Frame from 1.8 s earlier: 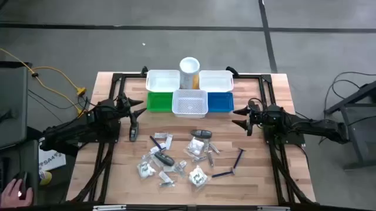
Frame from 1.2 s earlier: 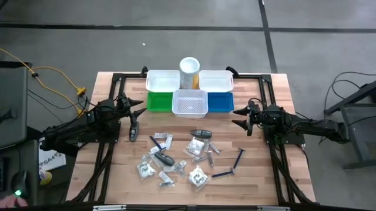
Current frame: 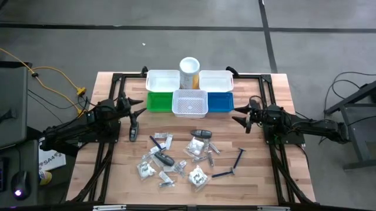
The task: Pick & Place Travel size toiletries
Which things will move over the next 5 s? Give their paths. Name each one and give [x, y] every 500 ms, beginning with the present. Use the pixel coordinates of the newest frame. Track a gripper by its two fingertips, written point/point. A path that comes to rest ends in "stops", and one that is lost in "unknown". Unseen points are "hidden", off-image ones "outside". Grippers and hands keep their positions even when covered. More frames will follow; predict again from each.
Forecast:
dark grey bottle: [201, 134] [201, 134] [201, 134] [201, 134] [201, 134] [201, 134] [201, 134] [201, 134] [201, 120] [219, 83] hidden
robot's right gripper: [232, 117]/[234, 110] [232, 112]/[235, 107] [225, 116]/[228, 108] [212, 129]/[213, 119] [202, 139]/[203, 125] [204, 139]/[205, 127] [202, 138]/[203, 128] [202, 136]/[203, 129] [202, 123]/[204, 116] [217, 88]/[222, 81] [218, 84]/[220, 77]

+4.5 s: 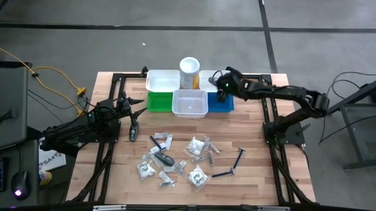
dark grey bottle: [133, 131] [133, 131] [133, 131] [133, 131] [133, 131] [133, 131] [133, 131] [133, 131] [132, 132] [140, 119] [154, 108]
robot's left gripper: [144, 101]/[147, 109] [144, 101]/[147, 108] [144, 101]/[147, 108] [139, 98]/[142, 103] [135, 112]/[141, 115] [136, 118]/[142, 121] [132, 118]/[141, 122] [130, 126]/[140, 128] [128, 128]/[138, 129] [135, 127]/[142, 129] [169, 104]/[171, 110]
robot's right gripper: [217, 88]/[222, 81] [218, 84]/[220, 77] [218, 85]/[220, 76] [217, 85]/[223, 75] [215, 94]/[221, 84] [216, 99]/[221, 88] [217, 100]/[221, 89] [217, 102]/[221, 91] [217, 102]/[221, 92] [217, 104]/[221, 94] [204, 116]/[206, 105]

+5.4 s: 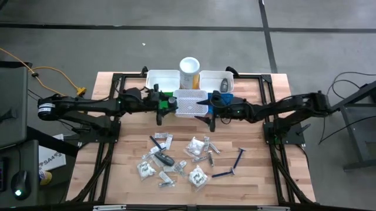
dark grey bottle: [172, 104] [176, 105] [179, 107] [184, 104] [190, 98] [219, 80] [217, 79] [214, 79] stops
robot's left gripper: [178, 99]/[179, 107] [186, 101]/[186, 110] [186, 102]/[186, 110] [186, 102]/[186, 111] [182, 95]/[184, 109] [172, 94]/[175, 107] [171, 95]/[175, 108] [171, 95]/[174, 108] [170, 103]/[171, 116] [168, 116]/[167, 129] [167, 129]/[163, 143]
robot's right gripper: [194, 115]/[196, 103] [182, 115]/[185, 102] [176, 112]/[179, 101] [177, 111]/[179, 103] [187, 100]/[191, 94] [217, 82]/[221, 76] [218, 84]/[220, 78] [218, 84]/[223, 76] [217, 96]/[221, 86] [214, 117]/[216, 106] [215, 132]/[216, 121]

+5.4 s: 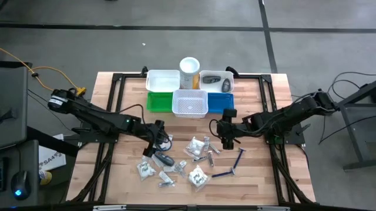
dark grey bottle: [164, 158] [164, 158] [164, 158] [169, 159] [183, 152] [201, 139] [204, 135] [205, 134] [205, 134] [205, 133] [201, 125]
robot's left gripper: [169, 138]/[164, 151] [170, 154]/[163, 166] [171, 154]/[165, 165] [172, 161]/[168, 167] [189, 148]/[185, 155] [206, 136]/[203, 145] [209, 130]/[207, 140] [209, 129]/[207, 139] [209, 129]/[207, 139] [210, 127]/[207, 138] [210, 120]/[209, 133]
robot's right gripper: [216, 134]/[217, 123] [218, 135]/[219, 123] [219, 136]/[219, 124] [219, 136]/[219, 124] [215, 140]/[215, 129] [209, 141]/[210, 129] [206, 136]/[207, 122] [201, 137]/[201, 123] [195, 134]/[196, 123] [195, 131]/[195, 127] [195, 126]/[195, 123]

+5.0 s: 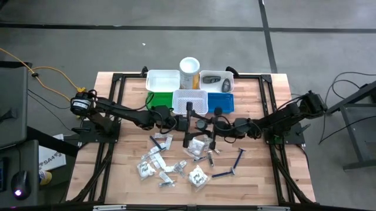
dark grey bottle: [201, 125] [204, 116] [213, 88] [217, 74] [213, 83] [211, 87] stops
robot's left gripper: [210, 120]/[209, 133] [206, 111]/[207, 123] [183, 106]/[184, 118] [173, 110]/[174, 121] [172, 110]/[173, 121] [171, 111]/[171, 122] [170, 113]/[170, 123] [164, 115]/[165, 124] [163, 119]/[163, 127] stops
robot's right gripper: [195, 126]/[195, 123] [200, 117]/[202, 114] [215, 92]/[217, 89] [223, 80]/[224, 78] [224, 82]/[225, 79] [231, 88]/[235, 82] [239, 112]/[245, 107] [240, 138]/[247, 135] [239, 152]/[247, 151] [237, 151]/[246, 152] [239, 148]/[244, 148]

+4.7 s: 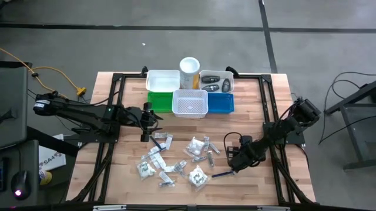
blue disposable razor: hidden hidden [237, 155] [231, 138] [228, 121] hidden hidden [221, 104] stops
robot's right gripper: [237, 149]/[245, 150] [239, 148]/[242, 148] [238, 145]/[238, 145] [232, 130]/[232, 130] [220, 100]/[220, 100] [218, 97]/[218, 96] [218, 100]/[220, 95] [222, 132]/[222, 125] [227, 161]/[226, 153] [226, 174]/[225, 167] [226, 175]/[225, 169]

